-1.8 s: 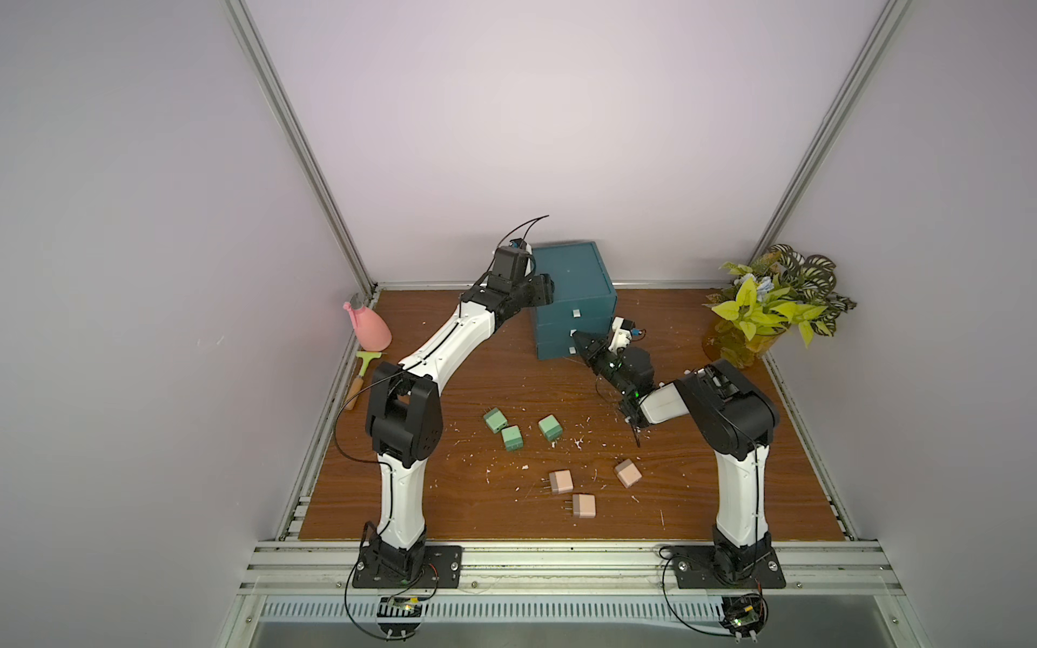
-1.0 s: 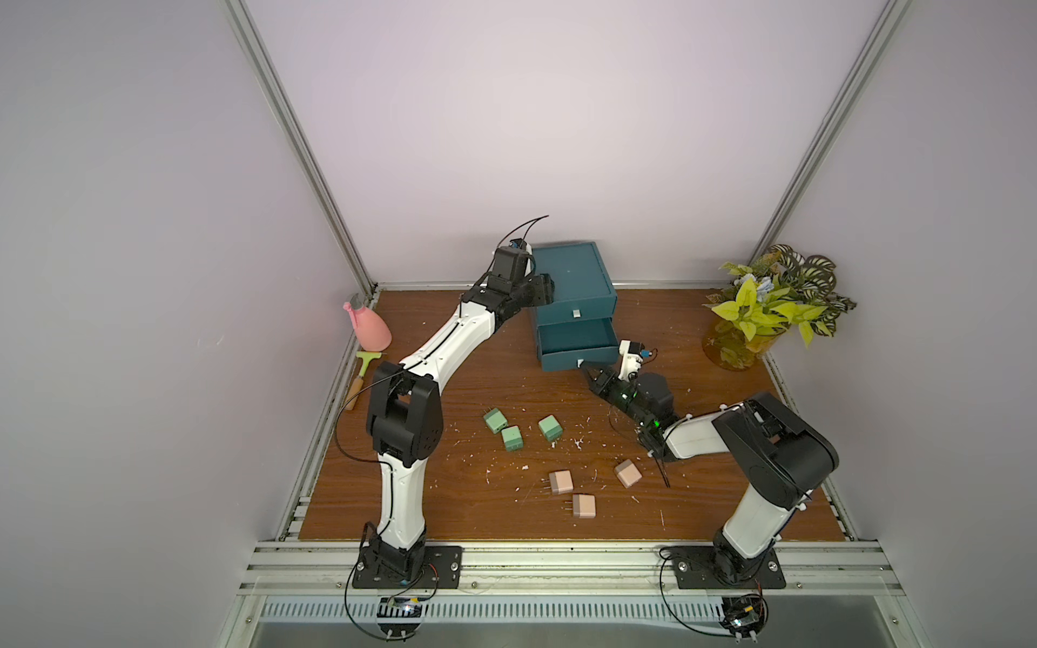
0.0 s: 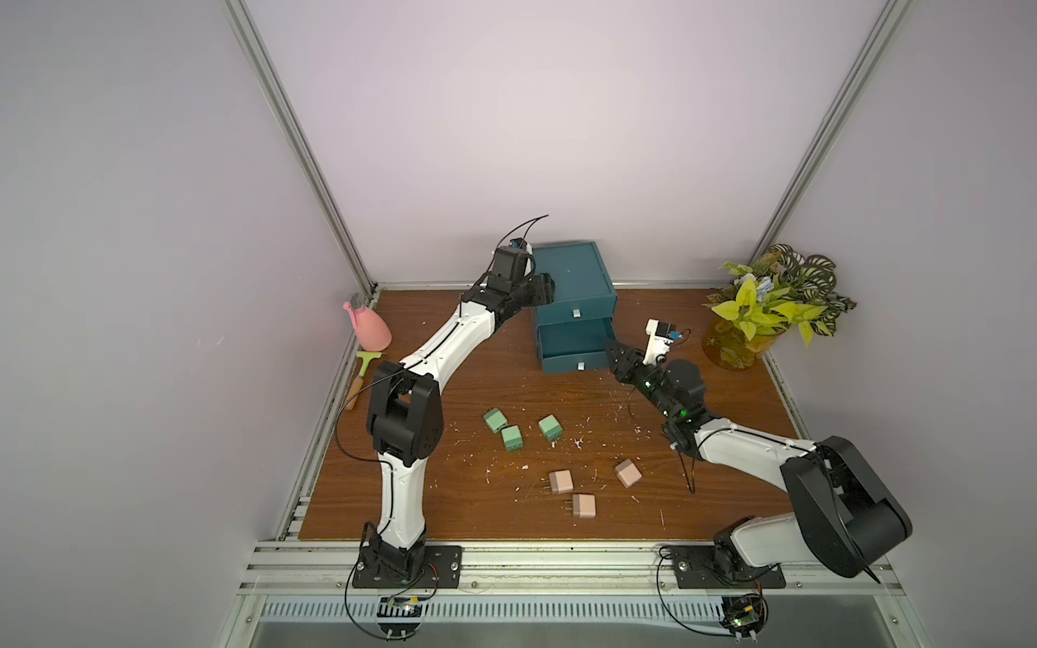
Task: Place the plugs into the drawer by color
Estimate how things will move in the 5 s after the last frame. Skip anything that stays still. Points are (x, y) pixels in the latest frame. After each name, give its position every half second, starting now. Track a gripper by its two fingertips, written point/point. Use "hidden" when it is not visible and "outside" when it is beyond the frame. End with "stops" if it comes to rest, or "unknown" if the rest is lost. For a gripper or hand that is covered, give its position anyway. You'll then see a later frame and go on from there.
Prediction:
green plug: (549, 428) (549, 428) (549, 428) (549, 428) (549, 428) hidden hidden (554, 375) (561, 335) (557, 340) hidden
robot's right gripper: (606, 341)/(613, 343) (614, 304)/(616, 305) (610, 292)/(610, 292) (580, 344)/(584, 343) (546, 418)/(559, 410) (541, 429)/(560, 417) (542, 427)/(556, 418) (553, 352)/(569, 347) (556, 336)/(572, 332) (550, 339)/(566, 336) (547, 337)/(567, 333)

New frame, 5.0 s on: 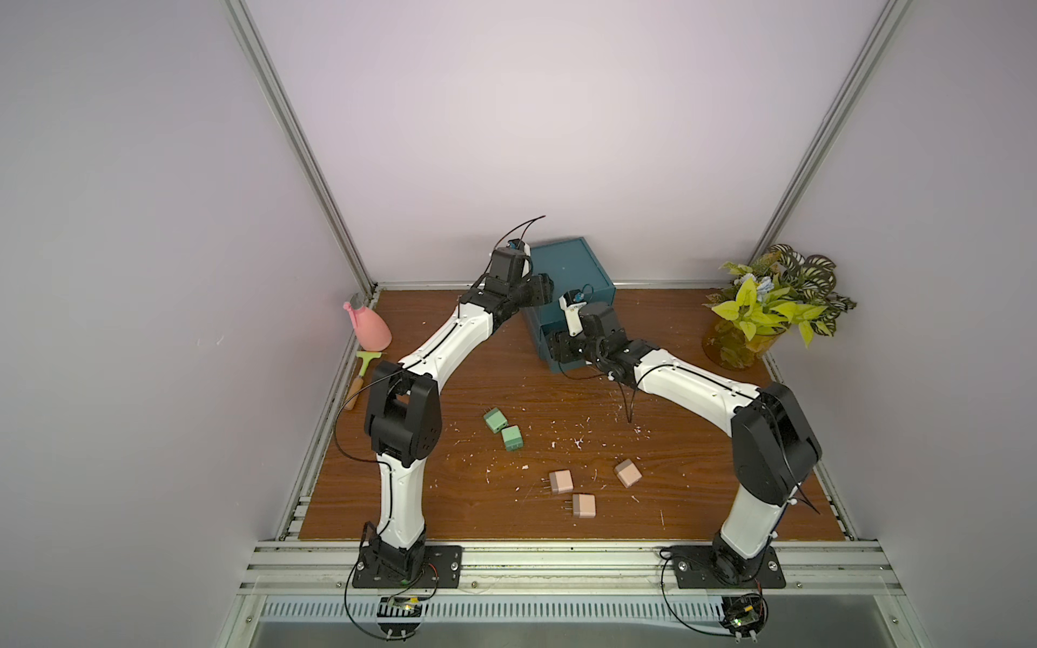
green plug: (496, 420) (496, 420) hidden hidden hidden (561, 335) (574, 331) (574, 339) hidden hidden (578, 343)
robot's right gripper: (547, 337)/(567, 333) (524, 395)/(542, 384) (495, 422)/(513, 407) (488, 425)/(502, 413) (489, 423)/(501, 412) (537, 350)/(554, 343) (564, 333)/(580, 329) (568, 340)/(584, 336) (574, 340)/(590, 336) stops

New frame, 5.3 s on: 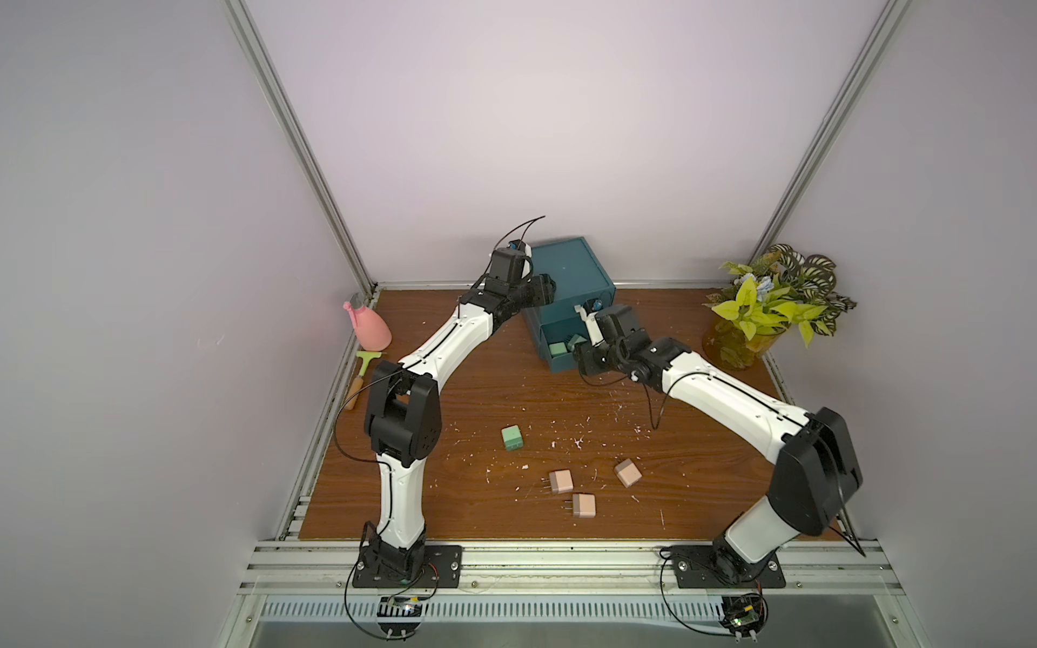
green plug: (512, 437) (512, 437) (512, 437) hidden hidden (603, 332) hidden hidden hidden (603, 337) (603, 337)
robot's right gripper: (572, 354)/(593, 348) (517, 451)/(536, 436) (504, 450)/(523, 433) (498, 446)/(515, 431) (506, 440)/(519, 429) (570, 348)/(587, 343) (598, 330)/(615, 327) (601, 325)/(618, 322) (599, 327)/(616, 324) (600, 325)/(624, 321) (593, 388)/(609, 385)

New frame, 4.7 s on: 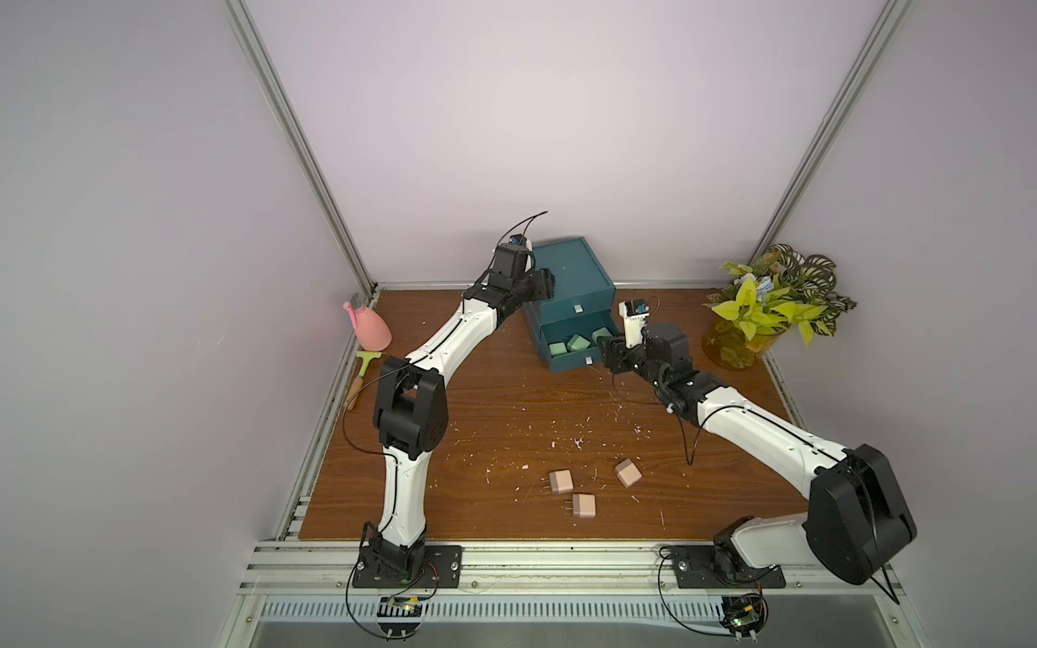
teal drawer: (580, 339) (580, 339) (580, 339) (580, 337) (577, 329) (574, 321) stops
green plug: (557, 348) (557, 348) (557, 348) (557, 347) (553, 337) (549, 327) hidden hidden hidden hidden hidden
green plug: (578, 343) (578, 343) (578, 343) (577, 340) (572, 330) (569, 322) hidden hidden hidden hidden hidden
robot's right gripper: (597, 338)/(618, 334) (591, 377)/(605, 374) (581, 365)/(595, 362) (578, 360)/(590, 358) (571, 348)/(584, 346) (565, 333)/(576, 334) (561, 331)/(572, 332) (563, 330)/(574, 331) (580, 345)/(588, 348) (573, 343)/(578, 347) (572, 342)/(575, 345)

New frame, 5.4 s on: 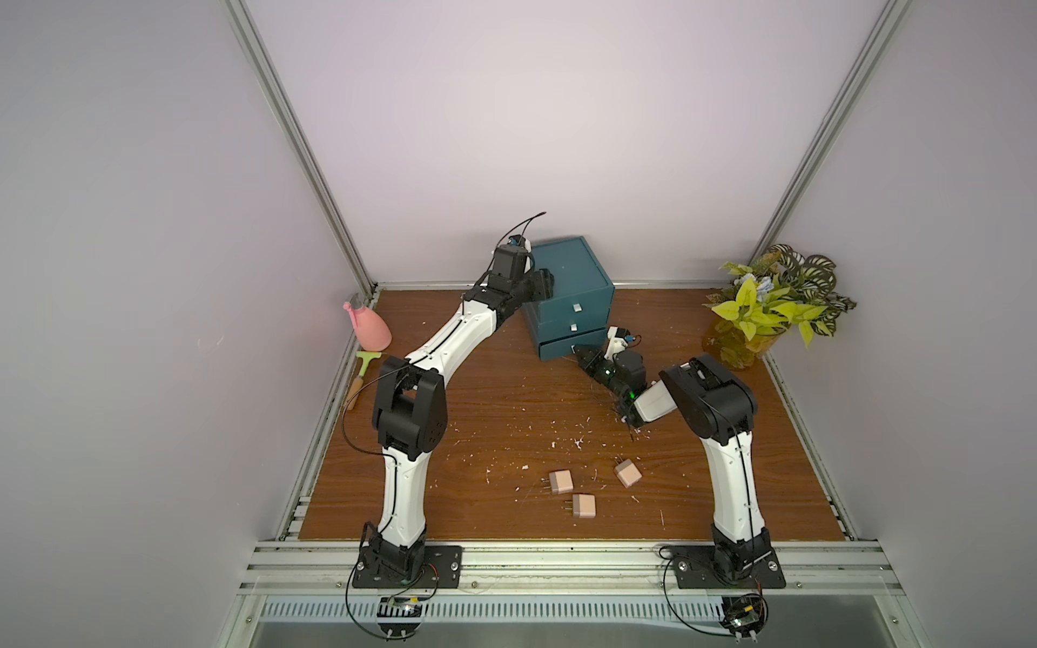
teal drawer: (570, 337) (577, 355) (578, 361) stops
robot's right gripper: (576, 347)/(576, 347) (589, 371)/(589, 371) (590, 384)/(590, 384) (586, 384)/(594, 388) (575, 417)/(587, 412) (549, 487)/(561, 463) (554, 490)/(566, 464) (551, 482)/(559, 465) (557, 421)/(570, 410) (547, 365)/(562, 361) (550, 372)/(566, 369)

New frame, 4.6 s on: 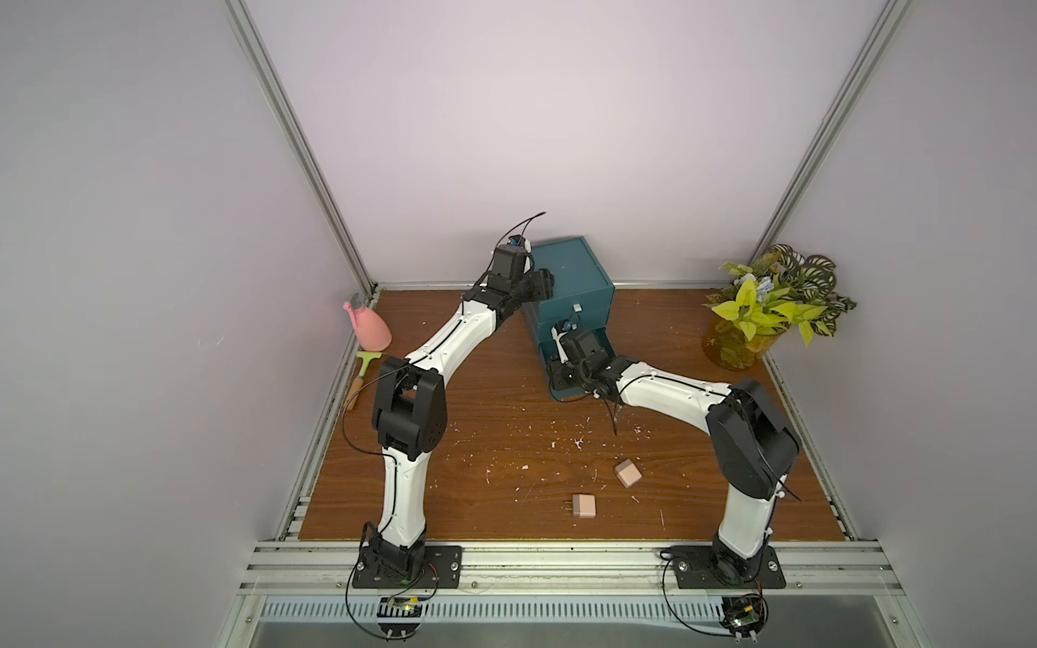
robot's right gripper: (548, 368)/(563, 364) (550, 373)/(564, 370) (547, 373)/(566, 370) (595, 397)/(615, 392) (614, 460)/(637, 454) (617, 469)/(638, 465) (613, 454)/(630, 451) (586, 385)/(603, 381) (574, 362)/(590, 359) stops

